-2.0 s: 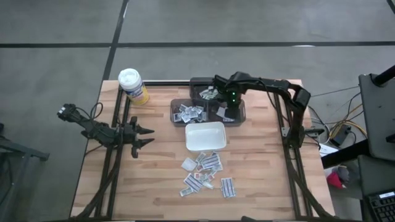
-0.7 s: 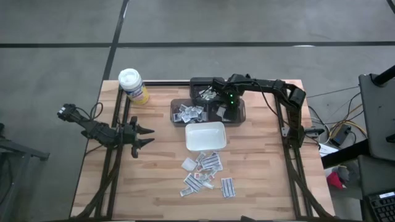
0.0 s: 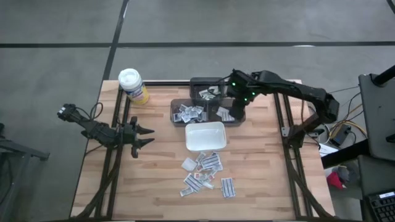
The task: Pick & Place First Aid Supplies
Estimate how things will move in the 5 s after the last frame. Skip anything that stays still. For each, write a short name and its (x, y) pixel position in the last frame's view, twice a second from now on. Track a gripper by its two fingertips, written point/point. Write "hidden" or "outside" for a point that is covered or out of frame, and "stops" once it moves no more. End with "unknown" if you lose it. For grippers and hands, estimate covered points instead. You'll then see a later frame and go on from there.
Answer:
robot's right gripper: (233, 107)/(233, 106) (234, 133)/(234, 133) (231, 161)/(231, 161) (233, 165)/(233, 165) (234, 177)/(234, 176) (233, 183)/(233, 178) (229, 183)/(229, 177) (229, 182)/(229, 176) stops

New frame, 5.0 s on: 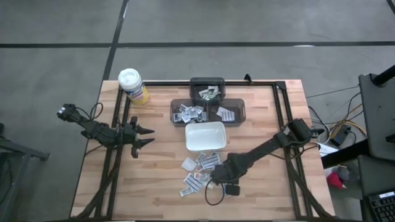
long striped bandage packet: (228, 187) (228, 187) (228, 187) (227, 187) (229, 187) (227, 181) (219, 147) (225, 120) (233, 102) (238, 101) (237, 107)
robot's right gripper: (232, 181)/(232, 177) (232, 179)/(232, 178) (232, 180)/(232, 180) (233, 181)/(233, 181) (236, 185)/(236, 185) (236, 177)/(236, 177) (231, 148)/(231, 148) (234, 122)/(234, 122) (242, 106)/(242, 106) (245, 105)/(245, 105) (243, 110)/(243, 110)

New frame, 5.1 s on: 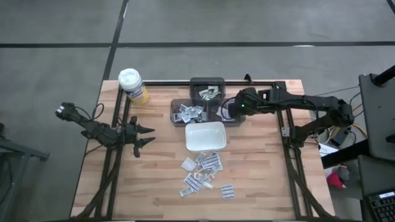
long striped bandage packet: (236, 108) (233, 111) hidden (227, 115) stops
robot's right gripper: (240, 109)/(240, 109) (233, 111)/(233, 111) (232, 115)/(232, 115) (231, 116)/(231, 116) (230, 115)/(233, 114) (222, 116)/(224, 115) (217, 135)/(218, 133) (222, 156)/(223, 155) (233, 170)/(233, 168) stops

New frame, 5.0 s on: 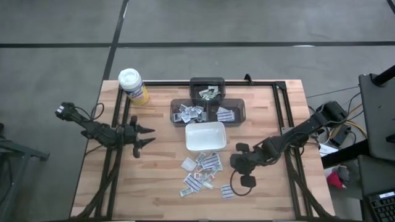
small striped bandage packet: (228, 192) (228, 192) (228, 192) hidden hidden hidden hidden (235, 194) (220, 184) (214, 142) (211, 107)
robot's left gripper: (155, 131)/(156, 139) (156, 144)/(154, 151) (156, 144)/(154, 152) (156, 144)/(154, 152) (156, 144)/(155, 151) (156, 142)/(155, 150) stops
robot's right gripper: (235, 171)/(235, 169) (230, 181)/(230, 177) (228, 189)/(228, 183) (230, 189)/(231, 184) (231, 184)/(231, 182) (235, 184)/(235, 184) (239, 182)/(239, 182) (237, 188)/(237, 188) (220, 178)/(220, 178) (211, 129)/(211, 129) (217, 99)/(217, 99)

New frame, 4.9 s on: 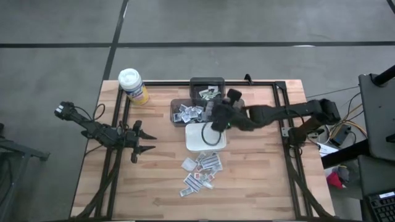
small striped bandage packet: (209, 108) (217, 105) (225, 103) (229, 108) (230, 111) (230, 111) (229, 112) (228, 112) (228, 113) (227, 113) hidden
robot's right gripper: (215, 104)/(215, 104) (232, 92)/(232, 92) (234, 103)/(234, 103) (234, 104)/(234, 104) (230, 109)/(230, 109) (229, 110)/(229, 110) (229, 109)/(229, 108) (229, 110)/(229, 107) (228, 103)/(228, 101) (224, 104)/(224, 103) (222, 117)/(222, 117)

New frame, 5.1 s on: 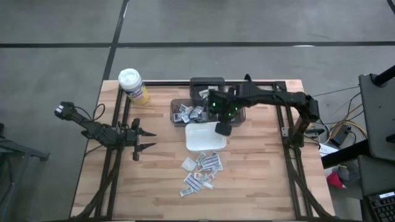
robot's right gripper: (220, 120)/(220, 120) (215, 147)/(215, 147) (217, 159)/(217, 159) (221, 160)/(221, 160) (226, 159)/(226, 159) (222, 162)/(223, 162) (218, 164)/(223, 163) (217, 163)/(222, 162) stops

